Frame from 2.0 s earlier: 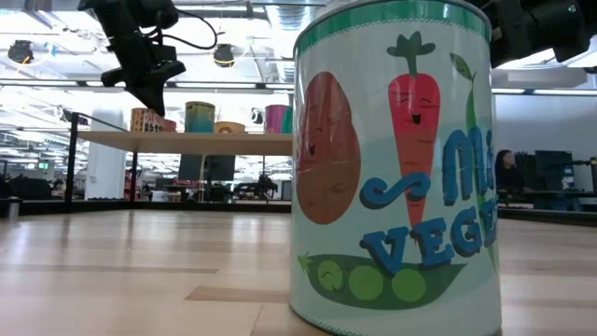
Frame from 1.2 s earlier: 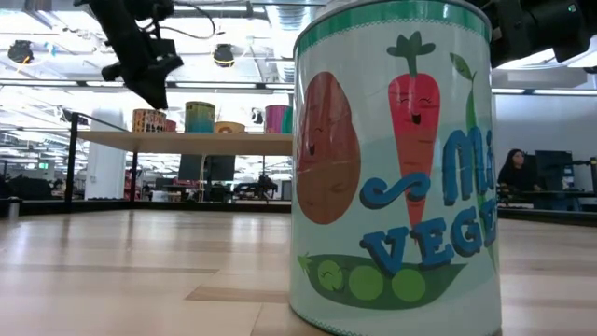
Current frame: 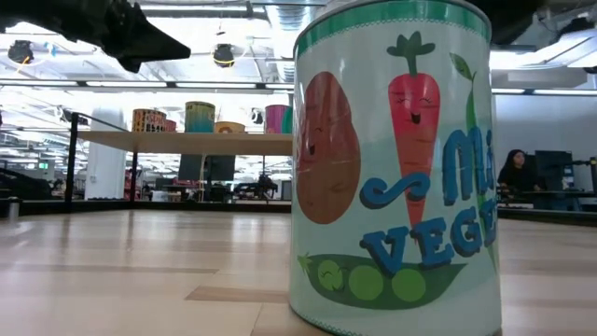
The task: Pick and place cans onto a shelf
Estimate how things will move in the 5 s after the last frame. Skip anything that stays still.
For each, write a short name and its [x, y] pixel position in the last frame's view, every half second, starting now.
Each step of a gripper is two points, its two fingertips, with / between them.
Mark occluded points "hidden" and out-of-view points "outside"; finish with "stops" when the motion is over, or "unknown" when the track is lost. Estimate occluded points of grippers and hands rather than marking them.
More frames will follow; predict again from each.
white and green mixed vegetables can: [395, 170] [395, 170] [392, 166] [362, 172] [275, 180] [162, 185] [98, 192] [79, 177] [71, 169] [55, 195] [37, 195]
robot's left gripper: [190, 53]/[190, 53] [194, 71]/[194, 71] [196, 80]/[196, 80] [197, 79]/[197, 79] [197, 79]/[197, 79] [197, 80]/[197, 80] [196, 82]/[196, 82] [196, 82]/[196, 82] [196, 82]/[196, 82] [196, 82]/[196, 82] [192, 90]/[192, 90]
robot's right gripper: [418, 70]/[408, 83] [376, 23]/[354, 88] [338, 82]/[324, 126] [330, 110]/[326, 121] [340, 137]/[339, 139] [304, 19]/[295, 84] [217, 89]/[224, 162] [178, 130]/[181, 151] [211, 65]/[211, 67] [195, 55]/[198, 115] [96, 106]/[108, 158]

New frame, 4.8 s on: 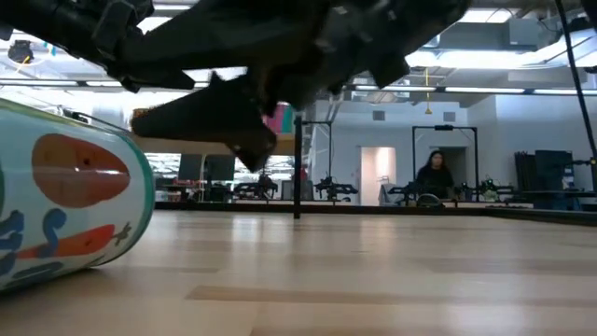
white and green mixed vegetables can: [47, 196] [23, 194] [41, 178] [126, 130] [242, 78] [218, 113] [150, 172] hidden hidden hidden hidden
robot's left gripper: [194, 85]/[194, 85] [191, 92]/[191, 92] [191, 92]/[191, 92] [192, 91]/[192, 91] [187, 74]/[187, 74] [184, 82]/[184, 82] [181, 89]/[181, 89] [183, 117]/[183, 116] [123, 95]/[119, 90] outside outside
robot's right gripper: [129, 59]/[136, 132] [73, 111]/[80, 152] [83, 141]/[83, 143] [183, 78]/[183, 79] [287, 51]/[287, 51] [292, 73]/[292, 73] [301, 79]/[301, 79] [302, 114]/[302, 114] [320, 109]/[320, 109] [324, 93]/[323, 93] [324, 93]/[323, 93]

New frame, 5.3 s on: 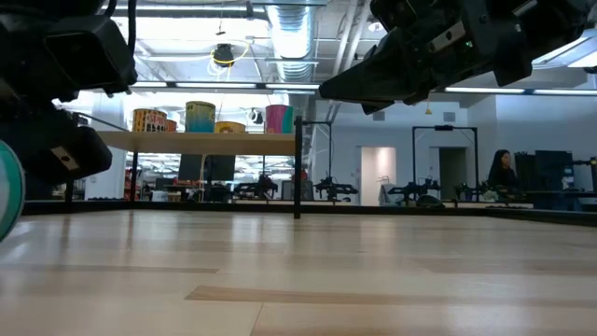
white and green mixed vegetables can: [2, 191] [8, 191] [14, 191] [79, 199] [198, 201] [261, 202] [289, 202] [298, 196] [303, 186] [308, 176] [268, 161]
robot's left gripper: outside outside outside [35, 167]/[33, 165] [107, 151]/[96, 140] [202, 161]/[187, 138] [223, 157]/[213, 135] [264, 191]/[256, 170] [275, 198]/[266, 184] [271, 190]/[271, 190] [211, 134]/[211, 134]
robot's right gripper: [324, 93]/[323, 93] [323, 93]/[323, 93] [323, 93]/[323, 93] [325, 93]/[324, 93] [323, 111]/[322, 113] [325, 125]/[322, 128] [331, 173]/[329, 174] [329, 191]/[327, 192] [330, 194]/[328, 194] [333, 189]/[330, 190] [393, 100]/[387, 103]

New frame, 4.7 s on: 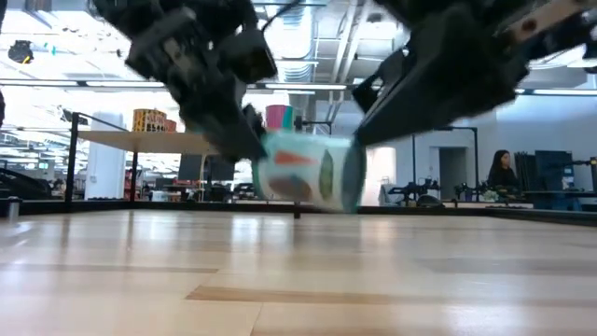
white and green mixed vegetables can: [310, 172] [241, 155] [209, 178] [215, 185] [219, 189] [220, 189] [220, 189] [220, 189] [224, 155] [229, 114] [233, 72]
robot's left gripper: [264, 162]/[263, 162] [201, 125]/[201, 125] [173, 157]/[173, 157] [185, 154]/[178, 153] [197, 137]/[190, 134] [195, 105]/[193, 103] [167, 78]/[167, 78] [164, 82]/[164, 82] [166, 85]/[166, 85] stops
robot's right gripper: [361, 145]/[353, 148] [382, 98]/[380, 99] [377, 104]/[374, 105] [378, 104]/[374, 106] [376, 83]/[373, 83] [320, 93]/[319, 94] [261, 85]/[262, 93] [224, 150]/[227, 148] [231, 167]/[231, 165] [231, 172]/[230, 172] [228, 49]/[228, 50]

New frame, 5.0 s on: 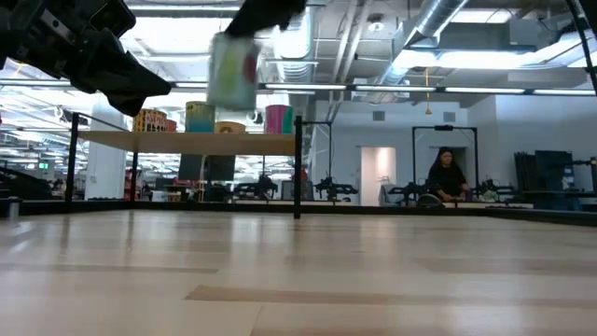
white and green mixed vegetables can: [233, 72] [278, 89] [271, 107] [277, 112] stops
robot's left gripper: [168, 86]/[168, 86] [169, 83]/[169, 83] [171, 82]/[171, 82] [171, 81]/[171, 81] [171, 81]/[171, 81] [165, 79]/[165, 79] [154, 71]/[154, 71] outside outside outside outside
robot's right gripper: [228, 49]/[228, 50] [271, 67]/[271, 68] [265, 88]/[265, 88] [268, 94]/[270, 95] [266, 89]/[272, 91] [293, 69]/[293, 69] [344, 93]/[344, 93] [377, 109]/[376, 109] [381, 103]/[381, 103] stops

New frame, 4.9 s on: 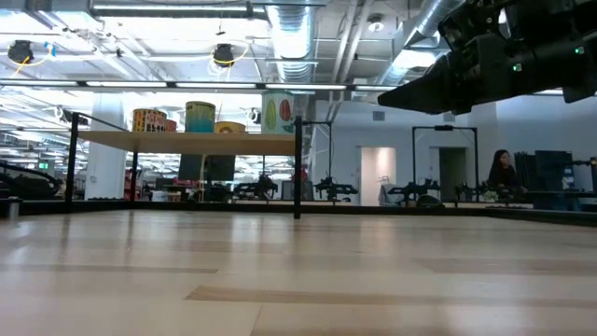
blue and yellow can: hidden hidden hidden [17, 65] [216, 67] [220, 78] [202, 89] [184, 100] [179, 106] [184, 109] [185, 110]
robot's left gripper: outside outside outside outside [214, 22]/[214, 22] [218, 46]/[218, 46] [203, 42]/[203, 42] [180, 79]/[180, 79] [190, 81]/[190, 81] [189, 89]/[189, 89] [193, 89]/[194, 89]

